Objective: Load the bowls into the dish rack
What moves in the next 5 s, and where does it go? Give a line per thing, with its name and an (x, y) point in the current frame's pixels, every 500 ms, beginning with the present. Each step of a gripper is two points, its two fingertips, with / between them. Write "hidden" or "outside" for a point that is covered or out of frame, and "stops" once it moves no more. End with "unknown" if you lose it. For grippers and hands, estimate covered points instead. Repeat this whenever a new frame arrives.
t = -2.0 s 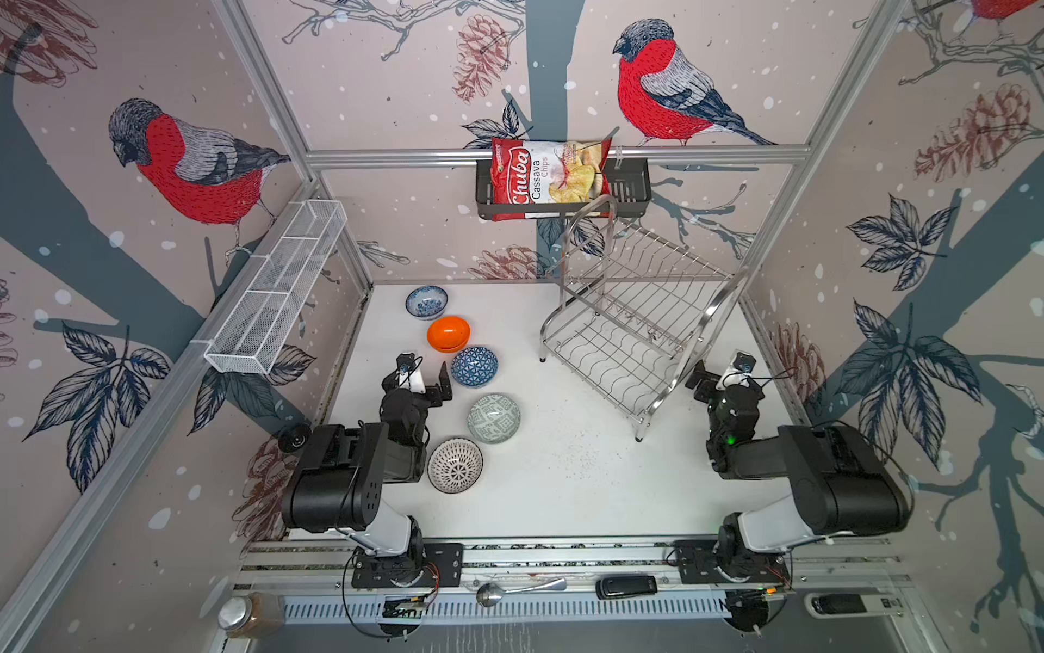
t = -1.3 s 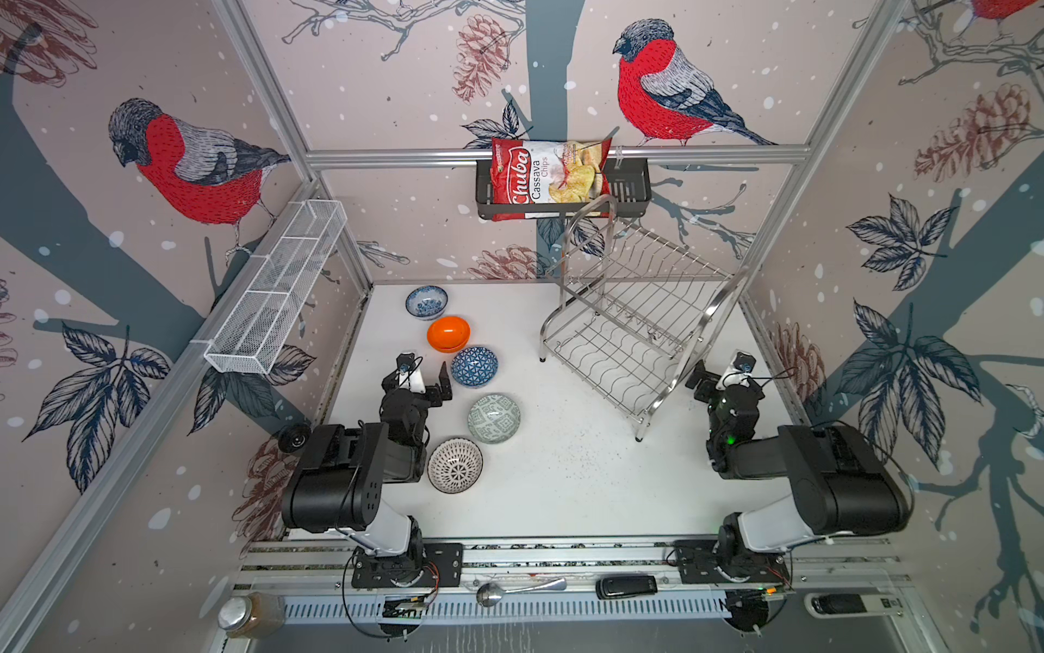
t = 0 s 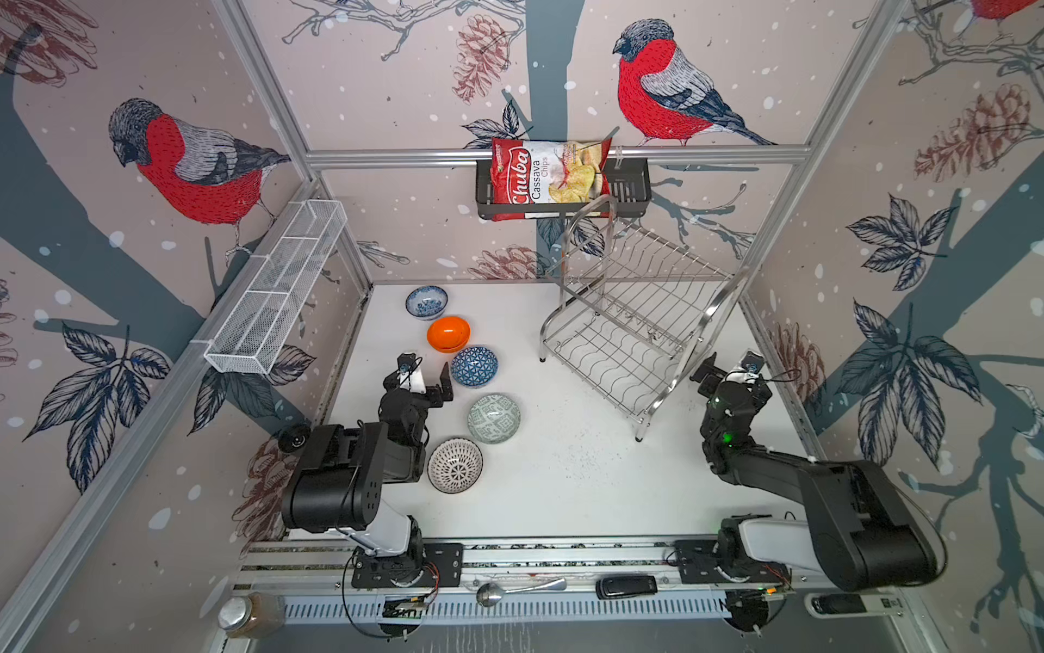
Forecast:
robot's left gripper: (406, 366)/(446, 365) (394, 360)/(434, 354) (403, 340)/(445, 333) (461, 318)/(501, 318) (499, 327)/(537, 333) (505, 328)/(544, 334) (516, 323)/(554, 332) (525, 321)/(561, 331) (533, 330)/(570, 343) stops
robot's right gripper: (715, 355)/(757, 375) (725, 353)/(765, 378) (713, 340)/(748, 362) (694, 348)/(718, 366) (691, 352)/(703, 363) (694, 345)/(703, 354) (698, 330)/(705, 336) (714, 327)/(737, 343) (711, 353)/(734, 371) (693, 372)/(717, 387) (682, 380)/(706, 392)

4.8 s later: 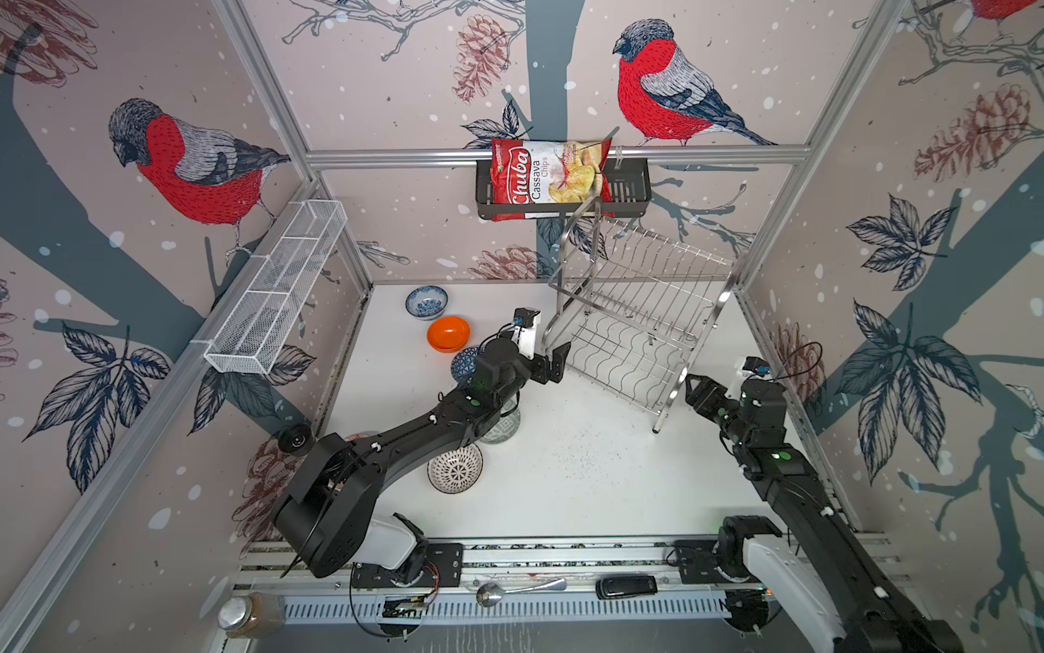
chrome two-tier dish rack: (643, 312) (643, 312) (647, 311) (655, 310) (659, 309) (659, 309) (659, 309) (660, 308) (666, 305) stops
robot's left gripper: (532, 331)/(569, 344) (531, 331)/(569, 344) (532, 332)/(569, 344) (532, 331)/(570, 343) (527, 335)/(564, 348) (523, 340)/(561, 352) (527, 344)/(565, 357) (532, 344)/(569, 359) (533, 350)/(570, 368) (553, 326)/(589, 343) (562, 333)/(588, 344)

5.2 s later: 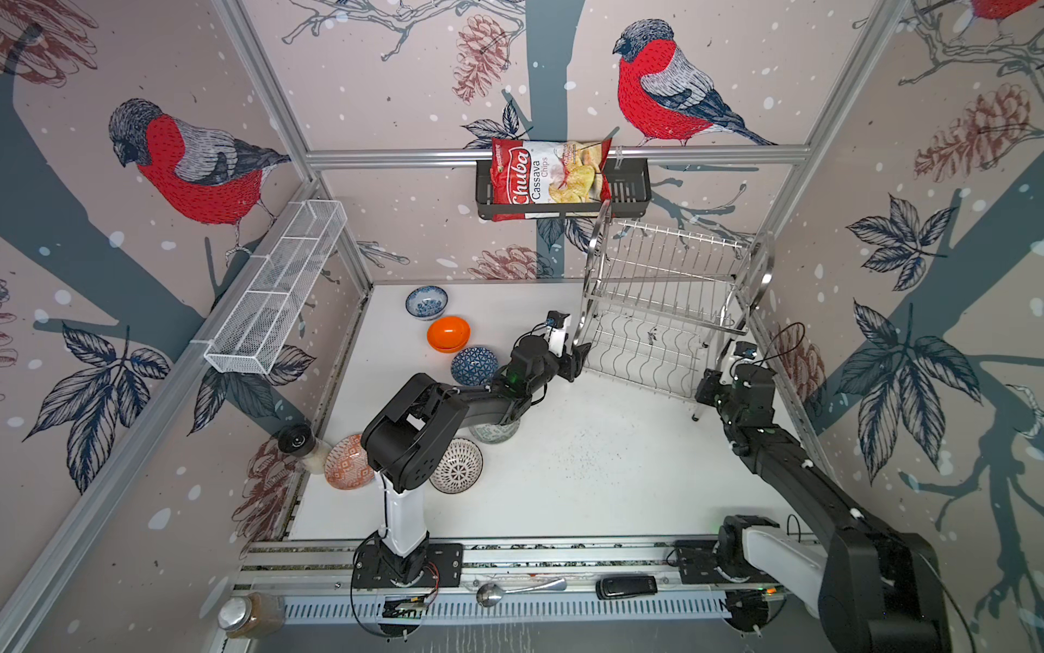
chrome two-tier dish rack: (669, 307) (669, 309) (665, 305) (660, 298) stops
robot's left gripper: (568, 335)/(589, 344) (576, 341)/(585, 345) (572, 346)/(577, 348) (568, 343)/(574, 345) (572, 344)/(577, 345) (577, 344)/(583, 345) (574, 346)/(606, 352) (550, 356)/(586, 361) (514, 355)/(555, 355) (448, 387)/(490, 374) (387, 428)/(423, 400)
robot's right gripper: (705, 371)/(712, 373) (706, 372)/(712, 374) (703, 370)/(709, 371) (696, 352)/(702, 353) (698, 344)/(704, 344) (701, 338)/(710, 339) (699, 331)/(725, 338) (692, 341)/(732, 355) (652, 347)/(694, 355) (591, 345)/(634, 340) (548, 360)/(588, 347)

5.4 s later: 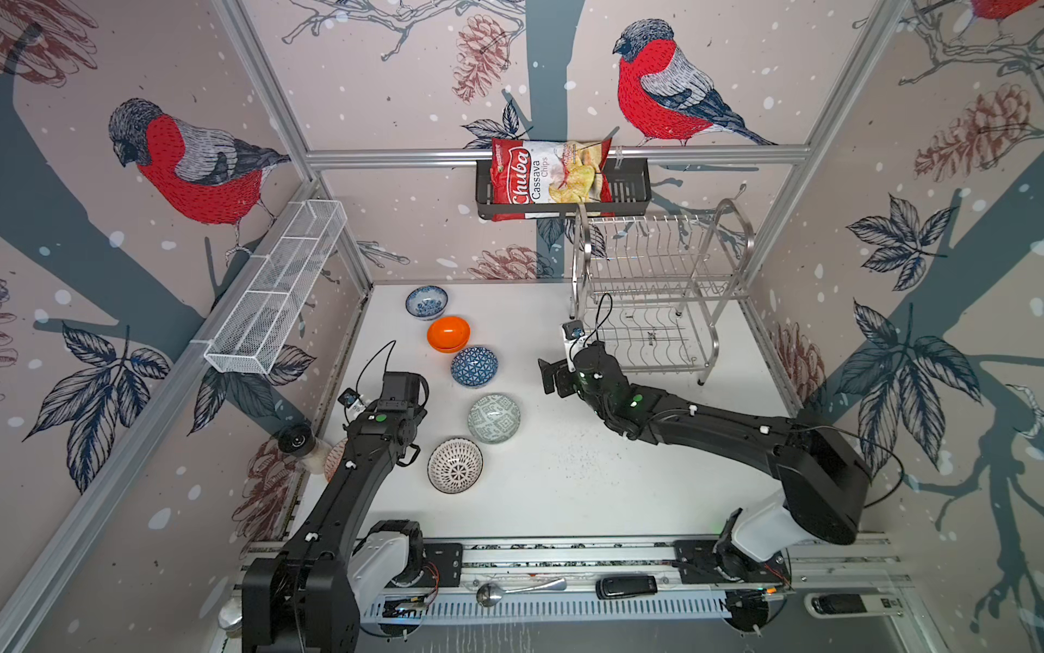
red-patterned bowl with blue and white exterior: (352, 460) (352, 460) (352, 460) (355, 459) (358, 457) (369, 451) (369, 445) (386, 414) hidden hidden hidden
robot's left gripper: (372, 449)/(402, 413) (370, 460)/(396, 424) (372, 452)/(389, 428) (373, 448)/(387, 430) (376, 447)/(387, 433) (388, 440)/(396, 430) (391, 424)/(393, 422) (407, 393)/(409, 391) (489, 366)/(491, 366) (554, 410)/(557, 410) (591, 422)/(594, 423)
robot's right gripper: (540, 361)/(579, 346) (537, 352)/(576, 339) (539, 355)/(578, 342) (543, 353)/(582, 341) (547, 354)/(587, 343) (551, 352)/(591, 342) (561, 347)/(602, 339) (581, 342)/(623, 338) (627, 335)/(670, 339) (673, 345)/(715, 357) (679, 349)/(719, 362)

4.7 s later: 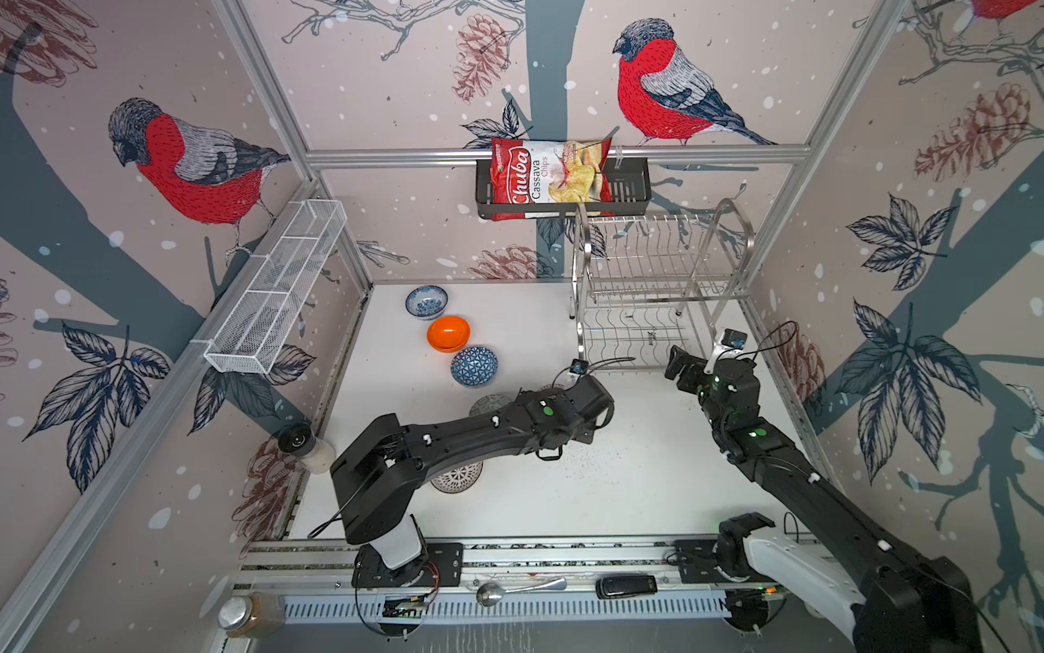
robot's left gripper: (576, 415)/(579, 416) (595, 421)/(597, 422) (593, 422)/(600, 425) (588, 415)/(606, 423) (566, 376)/(607, 391) (477, 342)/(524, 346) (434, 351)/(478, 348) (442, 350)/(484, 344) stops
robot's right gripper: (674, 348)/(715, 360) (679, 350)/(720, 363) (681, 351)/(721, 365) (687, 350)/(726, 365) (689, 347)/(726, 364) (652, 348)/(690, 359) (580, 367)/(620, 367) (546, 391)/(582, 386) (540, 403)/(568, 398) (547, 413)/(567, 408) (548, 416)/(558, 413)

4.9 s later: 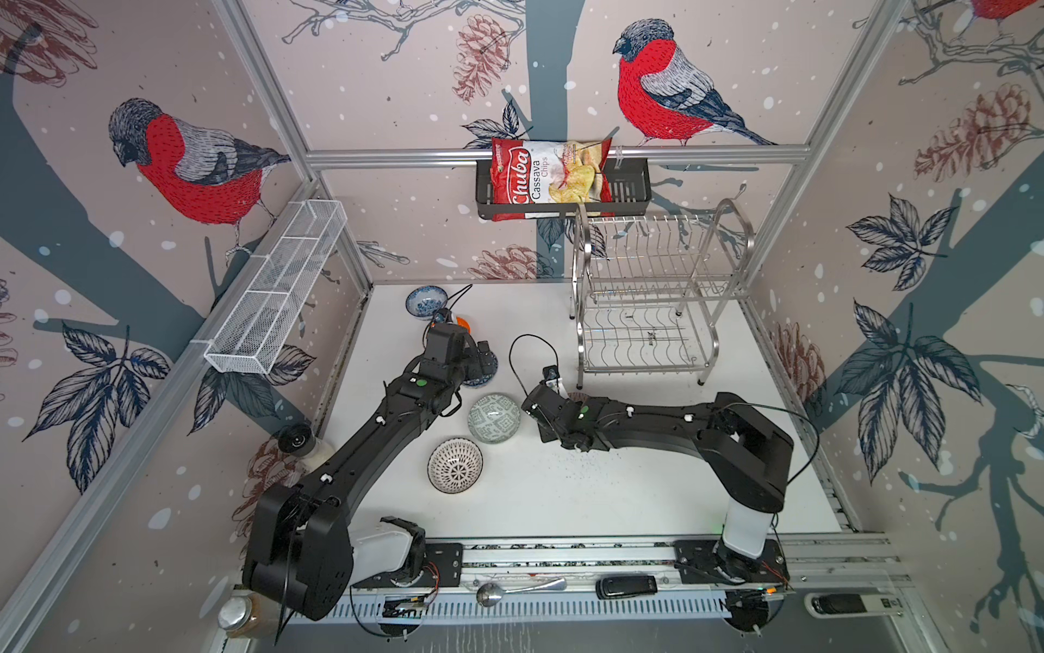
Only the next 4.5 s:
red-patterned bowl with blue and white exterior: (576, 415) (576, 411) (589, 397) (631, 371) (652, 354) (646, 351) (634, 347) (626, 343) (620, 338) (613, 328)
robot's left gripper: (446, 357)/(485, 349) (449, 357)/(488, 349) (454, 355)/(493, 348) (479, 355)/(514, 354) (517, 333)/(547, 336) (527, 345)/(553, 348) stops
robot's right gripper: (548, 415)/(559, 412) (551, 412)/(556, 411) (559, 405)/(562, 404) (618, 372)/(621, 371) (635, 352)/(637, 352) (636, 350)/(638, 350) (628, 345)/(629, 345) (623, 340)/(624, 340) (619, 331)/(620, 332) (616, 320)/(617, 320)

